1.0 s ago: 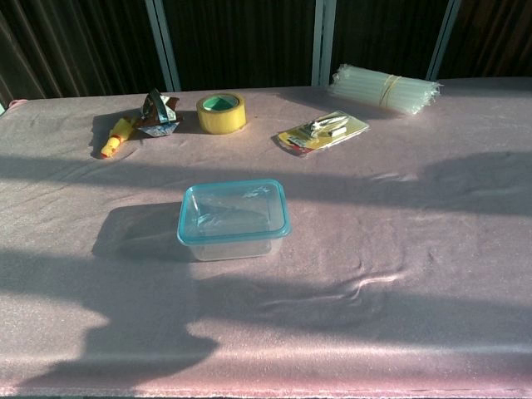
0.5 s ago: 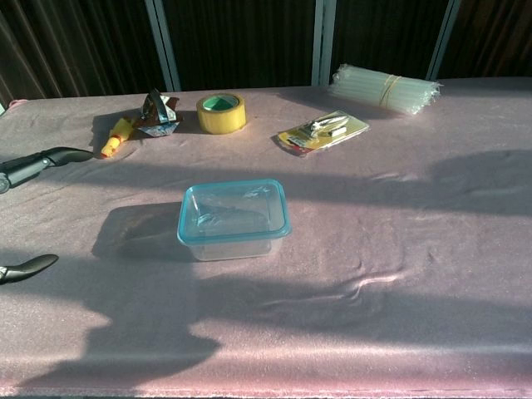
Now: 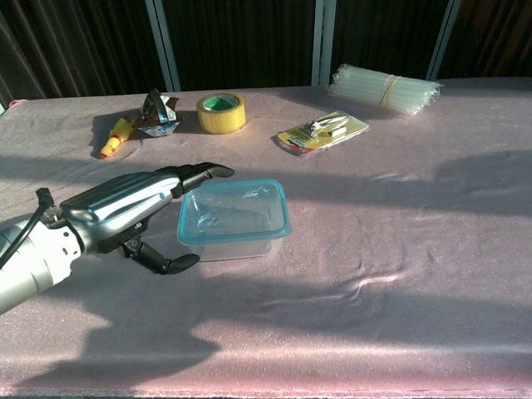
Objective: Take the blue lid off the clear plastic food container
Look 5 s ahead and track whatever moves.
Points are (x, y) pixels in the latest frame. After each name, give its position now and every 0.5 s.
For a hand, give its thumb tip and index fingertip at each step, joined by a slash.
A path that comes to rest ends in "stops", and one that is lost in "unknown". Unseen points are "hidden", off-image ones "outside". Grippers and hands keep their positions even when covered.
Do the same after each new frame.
blue plastic lid: (234, 211) (233, 209) (240, 210) (261, 222) (267, 224) (265, 225) (262, 225) (258, 225) (255, 225) stops
clear plastic food container: (234, 222) (234, 219) (241, 220) (261, 231) (267, 234) (265, 234) (262, 235) (258, 235) (255, 235) stops
left robot hand: (199, 258)/(234, 172) (210, 247)/(239, 172) (220, 250)/(247, 177) (239, 263)/(268, 182) (244, 266)/(274, 185) (242, 267)/(272, 185) (239, 267)/(269, 186) (235, 267)/(265, 185) (232, 267)/(262, 186) stops
right robot hand: outside outside outside (530, 262)/(481, 167) (424, 262)/(403, 228) (358, 262)/(347, 234) (326, 264)/(318, 243) (311, 262)/(307, 244) (304, 261)/(300, 243) (299, 259)/(296, 240) (296, 256)/(292, 235)

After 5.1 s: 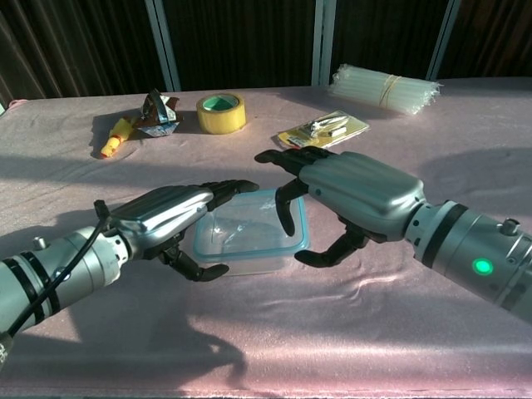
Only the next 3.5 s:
blue plastic lid: (251, 225) (246, 224) (248, 216) (246, 209) (271, 185) (327, 179) (371, 204) (372, 227)
clear plastic food container: (251, 235) (246, 235) (250, 249) (248, 233) (241, 224) stops
left robot hand: (228, 268)/(258, 187) (224, 269)/(254, 189) (223, 278)/(260, 194) (221, 263)/(256, 177) (198, 239)/(230, 155) (157, 218)/(186, 137) (108, 210)/(133, 128) (89, 214)/(113, 130)
right robot hand: (295, 255)/(292, 234) (288, 241)/(285, 219) (280, 226)/(276, 204) (278, 225)/(284, 212) (289, 205)/(304, 196) (328, 199)/(346, 191) (382, 231)/(364, 191) (396, 267)/(327, 177)

